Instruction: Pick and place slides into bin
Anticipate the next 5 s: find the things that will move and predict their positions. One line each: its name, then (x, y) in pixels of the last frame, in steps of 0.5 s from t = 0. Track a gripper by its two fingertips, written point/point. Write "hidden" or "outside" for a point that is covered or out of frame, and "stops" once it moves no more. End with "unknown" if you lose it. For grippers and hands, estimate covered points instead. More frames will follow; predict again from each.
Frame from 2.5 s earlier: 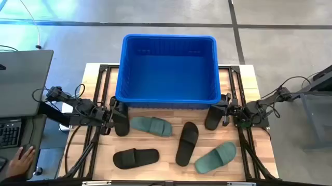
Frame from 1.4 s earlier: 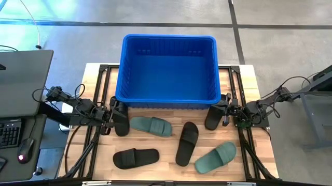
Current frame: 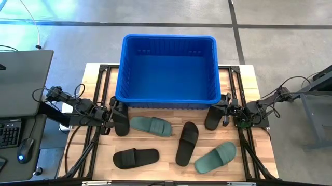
robot's left gripper: (126, 119)/(123, 125) (121, 116)/(118, 123) (127, 121)/(124, 127) (136, 124)/(133, 130) (138, 122)/(136, 128) (139, 119)/(137, 126) stops
robot's right gripper: (210, 105)/(210, 105) (210, 109)/(210, 109) (227, 129)/(227, 129) (210, 127)/(210, 127) (199, 138)/(199, 138) (209, 137)/(209, 137) (214, 138)/(214, 135) (210, 134)/(209, 128) (204, 127)/(204, 122) (207, 126)/(207, 120) (207, 125)/(207, 124)

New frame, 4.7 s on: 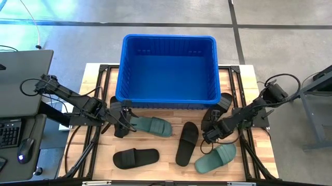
black slide sandal: (217, 112) (214, 116) (196, 127) (195, 115) (194, 70) (178, 67) (183, 69) (184, 71) stops
robot's left gripper: (139, 118)/(137, 124) (139, 118)/(137, 124) (139, 118)/(137, 124) (139, 118)/(137, 124) (140, 118)/(139, 125) (141, 118)/(140, 125) (141, 118)/(140, 125) (140, 121)/(138, 127) (140, 129)/(139, 135) (144, 133)/(142, 139) (146, 131)/(145, 137)
robot's right gripper: (207, 125)/(207, 120) (204, 128)/(205, 127) (197, 144)/(197, 144) (207, 136)/(207, 136) (186, 93)/(186, 93) (179, 81)/(179, 81) (181, 81)/(181, 79) (180, 83)/(180, 76) (182, 89)/(182, 80) (187, 138)/(184, 130) (184, 146)/(184, 138)

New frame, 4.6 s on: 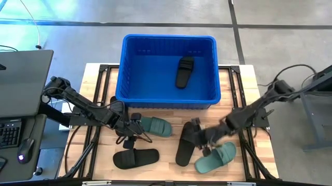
black slide sandal: (187, 144) (186, 144) (190, 138) (192, 129) (194, 119) (195, 94) (188, 76) (191, 72) (197, 74) (198, 76) (197, 77)
robot's right gripper: (187, 145)/(184, 137) (185, 146)/(184, 138) (188, 135)/(188, 129) (187, 138)/(187, 138) (188, 137)/(188, 137) (196, 84)/(196, 84) (191, 59)/(191, 59) (193, 60)/(193, 60) (198, 63)/(199, 62) (196, 70)/(199, 64) (184, 67)/(186, 60)

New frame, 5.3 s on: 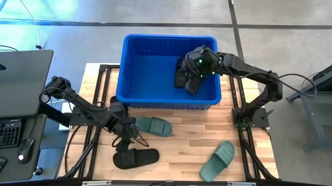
green slide sandal: (151, 126) (151, 126) (154, 121) (154, 120) (153, 118) (154, 117) (156, 117) (166, 123) (168, 119) (164, 102) (160, 84)
robot's left gripper: (136, 137)/(135, 142) (147, 133)/(147, 139) (153, 131)/(154, 136) (153, 128)/(154, 134) (148, 124)/(149, 130) (150, 122)/(152, 127) (159, 121)/(160, 126) (169, 130)/(169, 130) (170, 127)/(170, 127) (172, 85)/(172, 85) (160, 76)/(160, 76)
robot's right gripper: (177, 80)/(178, 73) (178, 106)/(178, 99) (179, 114)/(179, 106) (181, 115)/(180, 107) (181, 115)/(180, 107) (181, 113)/(180, 105) (181, 113)/(180, 105) (182, 113)/(181, 105) (197, 116)/(197, 108) (202, 123)/(204, 115) (202, 129)/(204, 121)

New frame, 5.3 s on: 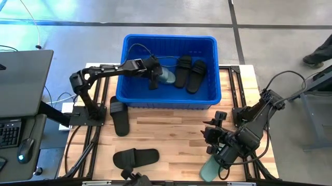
green slide sandal: (217, 161) (217, 161) (217, 161) (217, 161) (217, 161) (212, 162) (207, 164) (190, 164) (180, 132) (167, 93) (160, 66)
robot's left gripper: (157, 75)/(157, 76) (158, 74)/(159, 80) (176, 77)/(175, 84) (182, 91)/(180, 98) (182, 94)/(181, 101) (182, 94)/(181, 101) (183, 97)/(181, 104) (178, 118)/(174, 125) (159, 98)/(156, 106) (151, 90)/(149, 99) (150, 91)/(148, 99)
robot's right gripper: (201, 131)/(203, 123) (201, 130)/(203, 122) (205, 154)/(207, 146) (216, 163)/(221, 157) (220, 163)/(224, 158) (220, 160)/(222, 158) (215, 162)/(215, 162) (193, 162)/(193, 162) (182, 133)/(182, 133) (186, 65)/(186, 65) (161, 56)/(161, 56)

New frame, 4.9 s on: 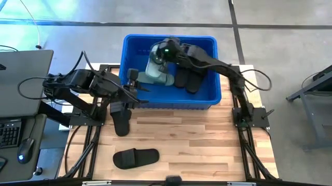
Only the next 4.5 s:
green slide sandal: (156, 62) (160, 70) (158, 72) stops
robot's left gripper: (151, 92)/(150, 100) (146, 86)/(146, 94) (145, 87)/(145, 95) (135, 111)/(134, 118) (119, 123)/(119, 129) (113, 113)/(114, 118) (113, 109)/(115, 114) (113, 109)/(115, 113) (113, 115)/(113, 115) (125, 130)/(125, 133)
robot's right gripper: (161, 54)/(161, 54) (159, 62)/(159, 62) (160, 69)/(161, 65) (161, 62)/(162, 57) (176, 83)/(177, 78) (179, 99)/(179, 93) (181, 98)/(181, 92) stops

